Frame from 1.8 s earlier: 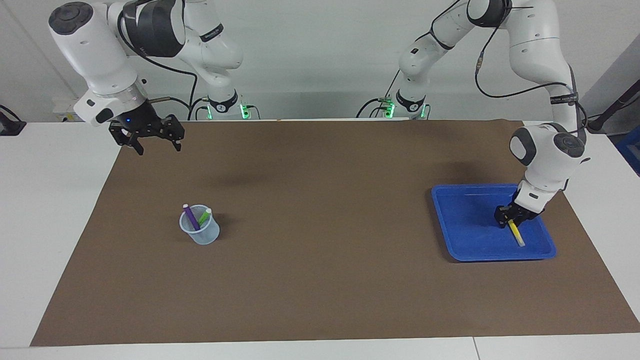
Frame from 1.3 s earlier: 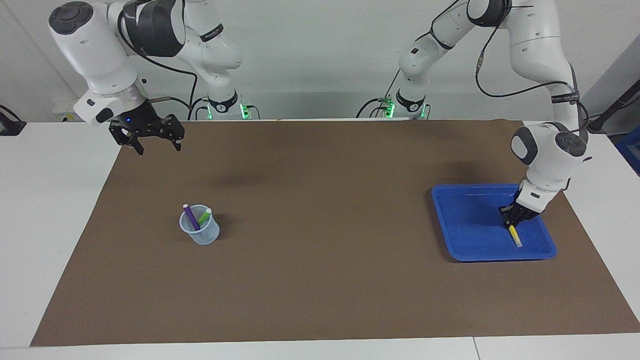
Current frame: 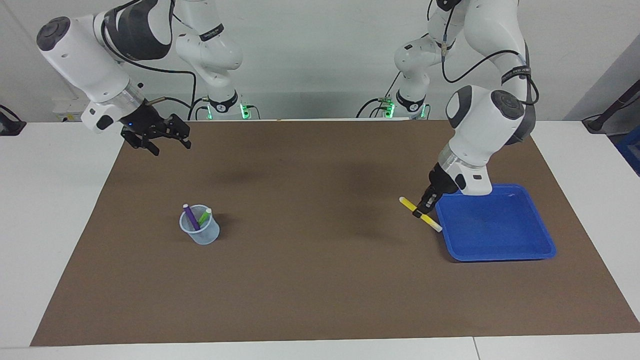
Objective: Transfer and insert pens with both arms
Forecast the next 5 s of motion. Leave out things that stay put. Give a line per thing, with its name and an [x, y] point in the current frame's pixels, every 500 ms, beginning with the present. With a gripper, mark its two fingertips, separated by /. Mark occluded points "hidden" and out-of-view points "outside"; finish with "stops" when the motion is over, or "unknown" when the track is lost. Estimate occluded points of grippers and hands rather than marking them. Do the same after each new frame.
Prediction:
yellow pen: [421, 214] [386, 206] [343, 193] [292, 172] [271, 163] [268, 163] [268, 165] [266, 164] stops
robot's left gripper: [422, 218]/[424, 214] [386, 211]/[386, 207] [333, 197]/[333, 192] [287, 176]/[286, 172] [267, 166]/[266, 162] [264, 165]/[263, 162] stops
robot's right gripper: [159, 152]/[188, 146] [192, 155]/[214, 141] [233, 167]/[256, 151] [238, 168]/[262, 152] [242, 167]/[259, 157] [245, 164]/[259, 155] [246, 162]/[259, 154] [245, 161]/[258, 154] [246, 161]/[257, 153] [250, 158]/[256, 155] [250, 158]/[255, 154]

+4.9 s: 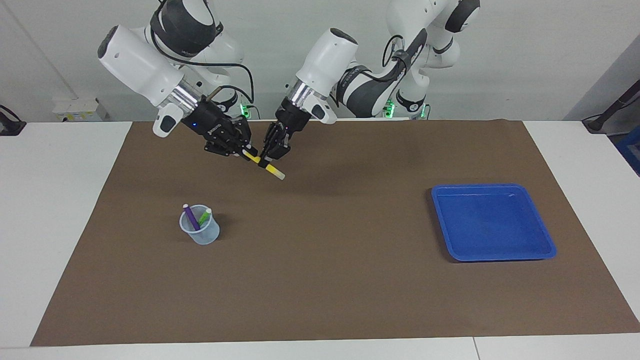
yellow pen: [263, 164] [257, 166] [215, 179] [183, 202] [188, 220] [195, 227] stops
robot's left gripper: [261, 167]/[260, 164] [268, 174]/[263, 161] [310, 200]/[302, 187] [349, 214]/[344, 198] [376, 212]/[378, 195] [388, 202]/[396, 186] [419, 198]/[434, 178] [442, 176]/[467, 163] [450, 157]/[480, 150] [452, 155]/[483, 148] [448, 152]/[479, 148]
robot's right gripper: [251, 158]/[256, 154] [245, 159]/[250, 156] [194, 168]/[200, 166] [170, 194]/[177, 193] [177, 211]/[184, 210] [167, 212]/[192, 206] [142, 174]/[177, 168] [126, 130]/[165, 125] [127, 126]/[165, 121] [133, 123]/[171, 118] [139, 122]/[175, 116]

